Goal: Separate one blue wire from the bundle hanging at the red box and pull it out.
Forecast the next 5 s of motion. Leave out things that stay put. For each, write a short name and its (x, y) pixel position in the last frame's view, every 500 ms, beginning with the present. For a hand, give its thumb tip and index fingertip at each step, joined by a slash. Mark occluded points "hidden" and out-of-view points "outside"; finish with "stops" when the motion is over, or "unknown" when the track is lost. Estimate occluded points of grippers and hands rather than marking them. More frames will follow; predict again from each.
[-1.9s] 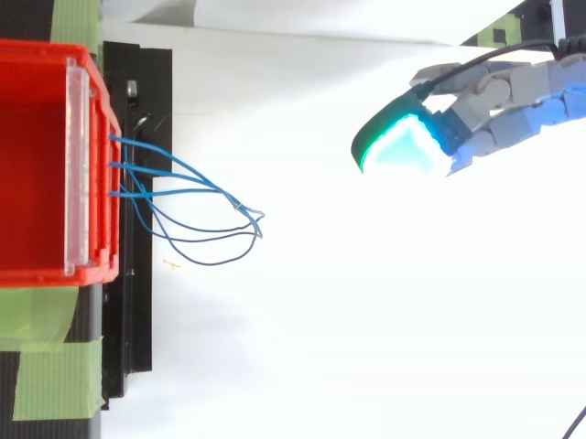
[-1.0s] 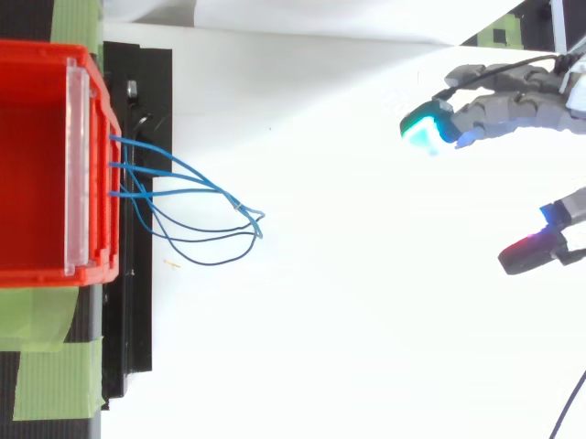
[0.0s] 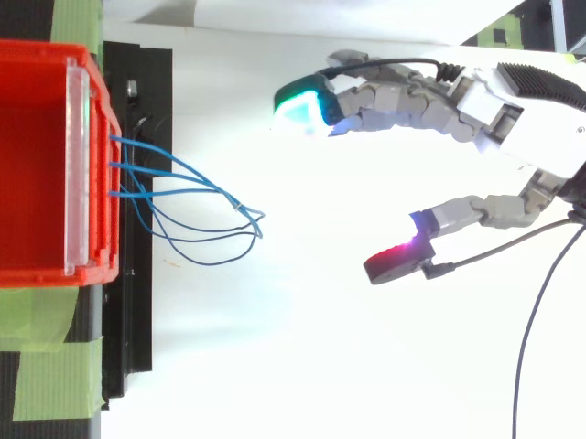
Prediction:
robot hand with glowing fingertips: (364, 259)/(277, 123) (268, 291)/(184, 148) (244, 300)/(157, 155) (231, 304)/(145, 154) (212, 305)/(125, 154) (218, 303)/(136, 164) (227, 300)/(151, 175) (230, 297)/(154, 181) (229, 286)/(157, 184) (226, 274)/(158, 194) (226, 282)/(165, 208)

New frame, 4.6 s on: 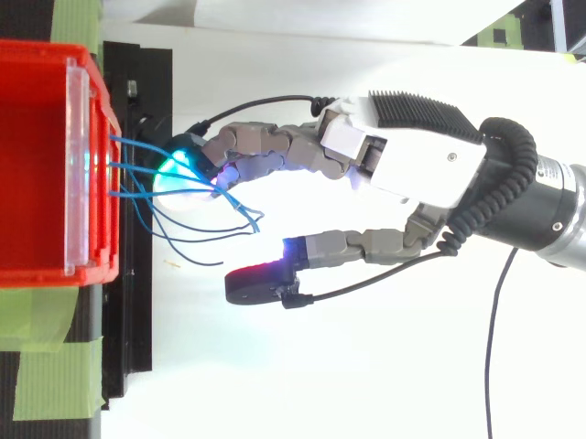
blue wire: (190, 204) (190, 204) (190, 204) (190, 204) (190, 204) (190, 204) (190, 204) (190, 204) (190, 207) (190, 212) (190, 219)
blue wire: (186, 208) (186, 208) (186, 208) (186, 208) (186, 208) (186, 208) (186, 208) (186, 208) (186, 211) (186, 215) (188, 220)
robot hand with glowing fingertips: (225, 273)/(158, 197) (227, 285)/(167, 210) (229, 293)/(174, 221) (232, 286)/(176, 217) (236, 273)/(178, 205) (239, 260)/(179, 194) (243, 252)/(180, 190) (234, 243)/(167, 186) (238, 239)/(172, 186) (244, 240)/(180, 189) (242, 250)/(183, 202)

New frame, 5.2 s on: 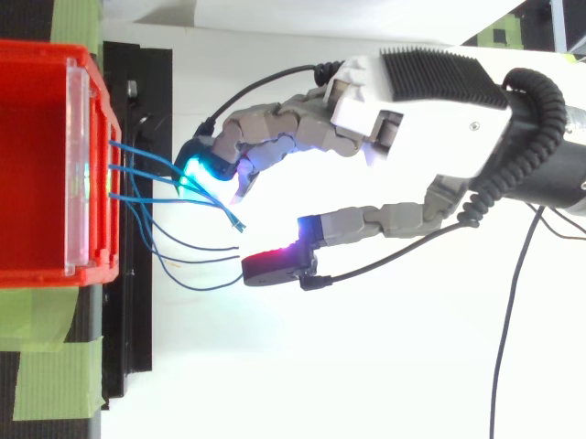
blue wire: (190, 222) (193, 219) (195, 216) (198, 213) (200, 220) (203, 226) (208, 233) (216, 259) (225, 280) (232, 278) (255, 290)
blue wire: (189, 221) (190, 224) (192, 227) (193, 230) (197, 235) (201, 240) (205, 247) (212, 272) (221, 291) (226, 295) (234, 309)
blue wire: (192, 220) (195, 223) (198, 226) (201, 229) (204, 236) (207, 244) (210, 250) (218, 276) (226, 294) (232, 294) (255, 302)
robot hand with glowing fingertips: (242, 254)/(184, 207) (238, 259)/(188, 223) (234, 263)/(191, 238) (231, 268)/(195, 254) (234, 275)/(196, 265) (237, 281)/(198, 276) (239, 292)/(201, 288) (248, 318)/(207, 321) (258, 333)/(216, 345) (264, 330)/(222, 350) (265, 332)/(227, 357)

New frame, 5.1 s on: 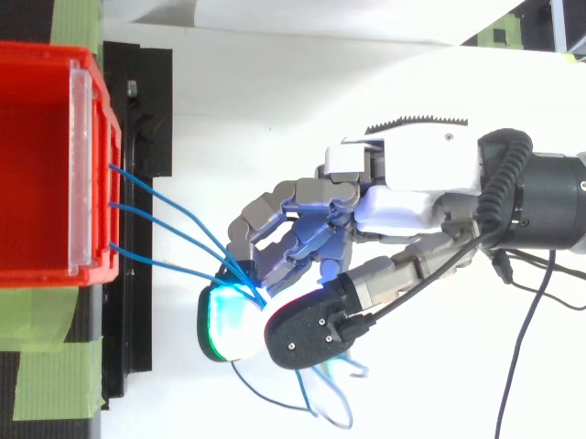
blue wire: (261, 294) (279, 262) (285, 263) (291, 264) (296, 260) (297, 252) (294, 242) (300, 225) (310, 204) (326, 181) (340, 168)
blue wire: (235, 312) (228, 302) (228, 302) (229, 303) (229, 303) (230, 302) (230, 298) (233, 278) (238, 255) (247, 231) (256, 220)
blue wire: (260, 304) (262, 284) (265, 280) (267, 277) (269, 280) (267, 283) (263, 276) (274, 252) (286, 225) (300, 195) (314, 183)
robot hand with glowing fingertips: (266, 333)/(228, 359) (266, 335)/(228, 361) (266, 336)/(228, 362) (266, 336)/(228, 363) (266, 337)/(228, 364) (265, 337)/(228, 363) (267, 333)/(230, 357) (278, 317)/(243, 330) (291, 299)/(254, 300) (307, 279)/(266, 263) (318, 260)/(282, 238)

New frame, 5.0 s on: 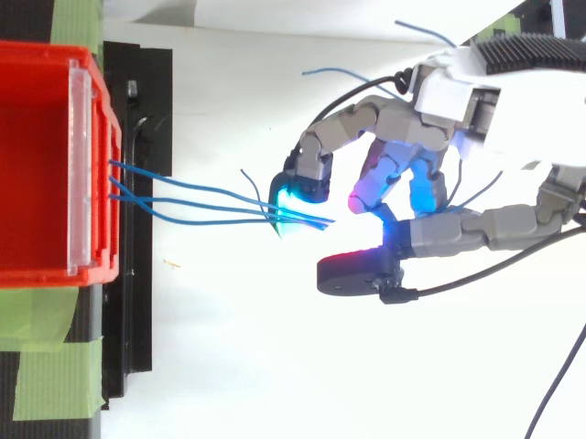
blue wire: (340, 168) (344, 163) (330, 169) (311, 158) (304, 170) (301, 176) (297, 183) (299, 187) (302, 182) (300, 189) (304, 196)
blue wire: (256, 220) (256, 219) (244, 231) (230, 262) (190, 235) (188, 240) (186, 246) (188, 239) stops
blue wire: (314, 183) (317, 180) (298, 193) (281, 198) (279, 207) (279, 210) (278, 213) (279, 216) stops
robot hand with glowing fingertips: (318, 260)/(282, 238) (320, 252)/(285, 230) (298, 265)/(257, 236) (284, 282)/(244, 243) (287, 295)/(251, 255) (289, 300)/(255, 258) (291, 305)/(258, 261) (290, 305)/(264, 264) (293, 312)/(270, 266) (304, 330)/(271, 266) (300, 322)/(276, 268)

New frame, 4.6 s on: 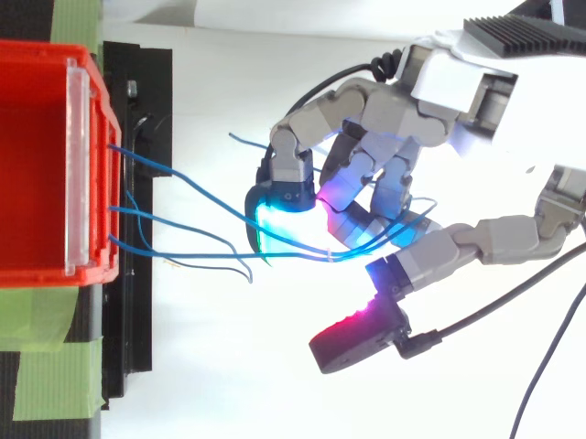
blue wire: (299, 195) (305, 197) (310, 196) (314, 190) (312, 189) (310, 202) (313, 203) (317, 202) (316, 187) (311, 178) (310, 204)
blue wire: (279, 217) (282, 221) (284, 222) (284, 220) (283, 233) (286, 238) (289, 239) (290, 238) (285, 235) (283, 237) (287, 248)
robot hand with glowing fingertips: (309, 338)/(271, 266) (298, 319)/(277, 268) (291, 309)/(280, 269) (295, 318)/(280, 268) (307, 333)/(279, 267) (309, 339)/(280, 268) (301, 331)/(280, 269) (292, 313)/(281, 269) (292, 313)/(283, 268) (303, 323)/(281, 268) (309, 334)/(281, 269)

